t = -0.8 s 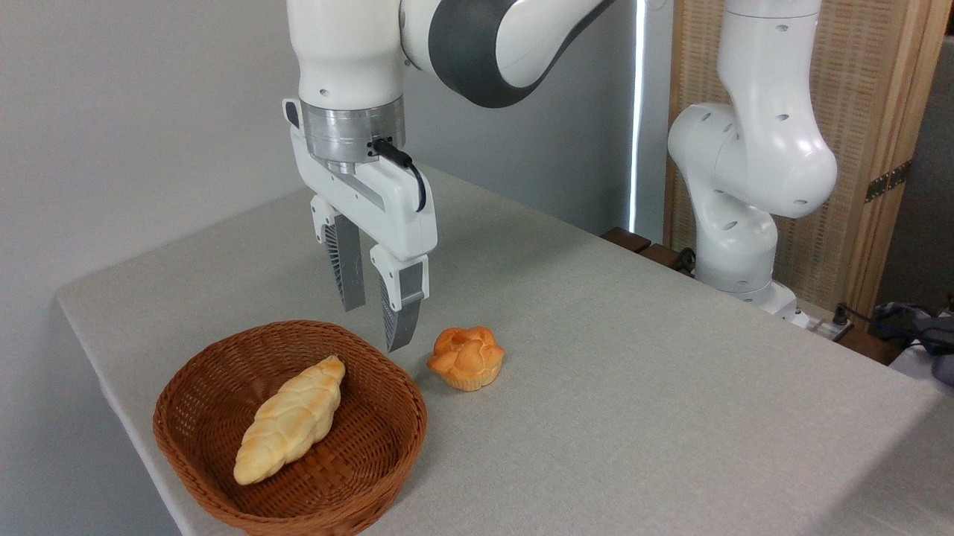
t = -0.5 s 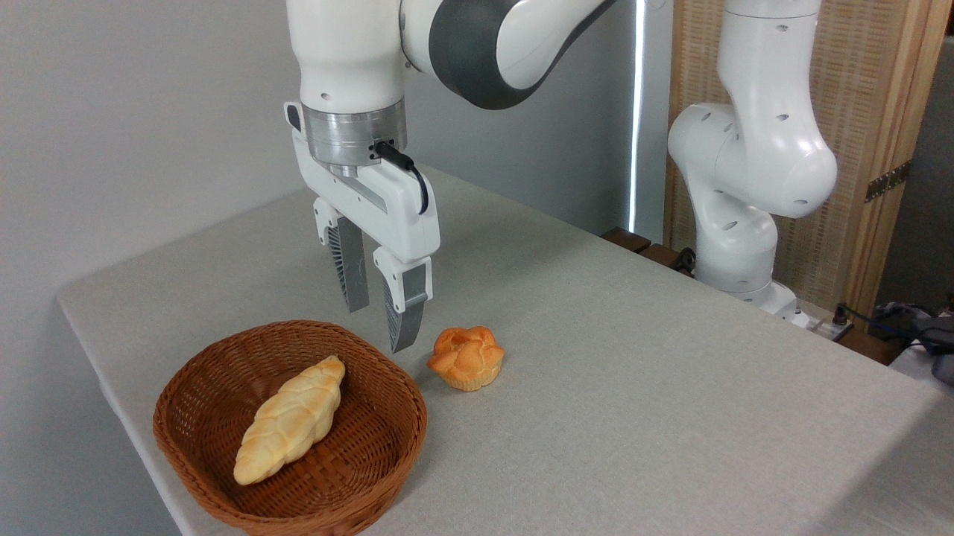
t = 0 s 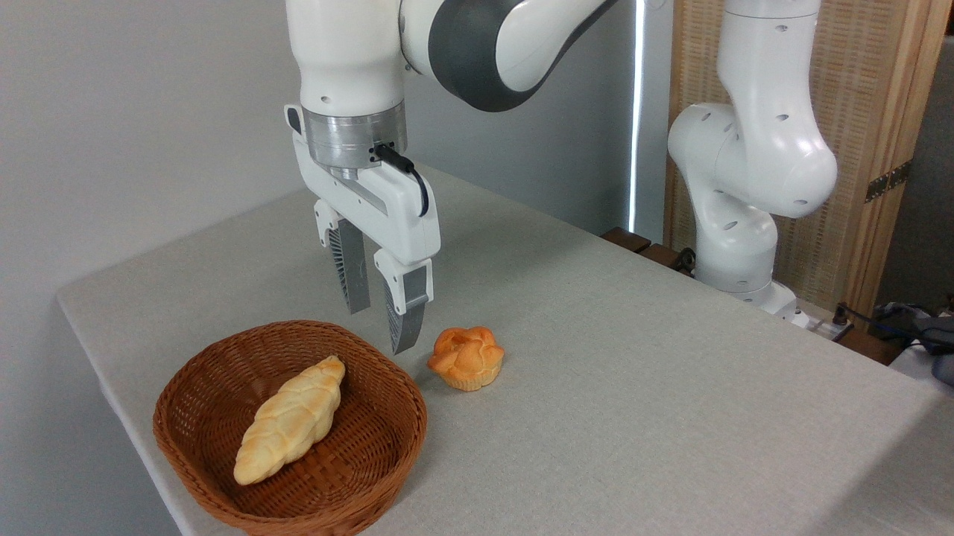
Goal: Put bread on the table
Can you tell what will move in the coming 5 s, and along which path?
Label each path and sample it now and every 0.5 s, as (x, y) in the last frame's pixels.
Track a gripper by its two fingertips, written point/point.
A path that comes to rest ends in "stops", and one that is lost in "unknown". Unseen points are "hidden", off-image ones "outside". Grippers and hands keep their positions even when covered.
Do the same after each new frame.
long braided bread: (291, 420) (291, 420) (291, 420) (291, 420) (290, 421) (289, 421) (288, 421) (282, 420) (276, 415) (289, 390) (333, 338)
robot gripper: (359, 310)/(404, 350) (359, 310)/(404, 351) (310, 343)/(368, 375) (269, 372)/(338, 396) (265, 387)/(329, 413) (261, 402)/(320, 430) (268, 403)/(313, 425) (268, 400)/(306, 419) (263, 391)/(302, 412) (273, 365)/(315, 385) (314, 311)/(356, 330)

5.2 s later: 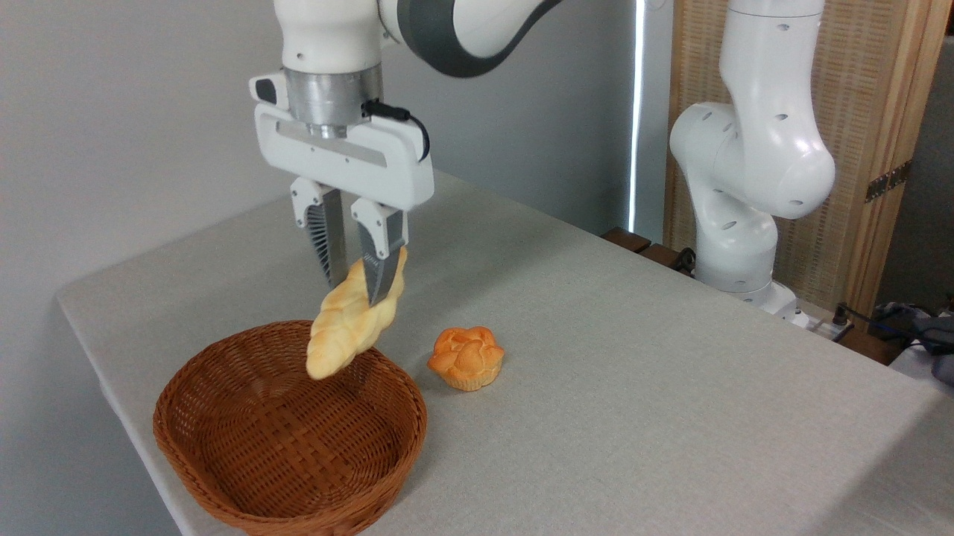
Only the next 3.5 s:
long braided bread: (356, 313) (419, 272) (422, 294) (422, 319) stops
robot gripper: (337, 286)/(377, 304) (402, 253)/(432, 270) (401, 270)/(432, 288) (380, 272)/(420, 297) (361, 278)/(405, 307) (350, 313)/(402, 348) (349, 314)/(402, 350) (353, 323)/(413, 354)

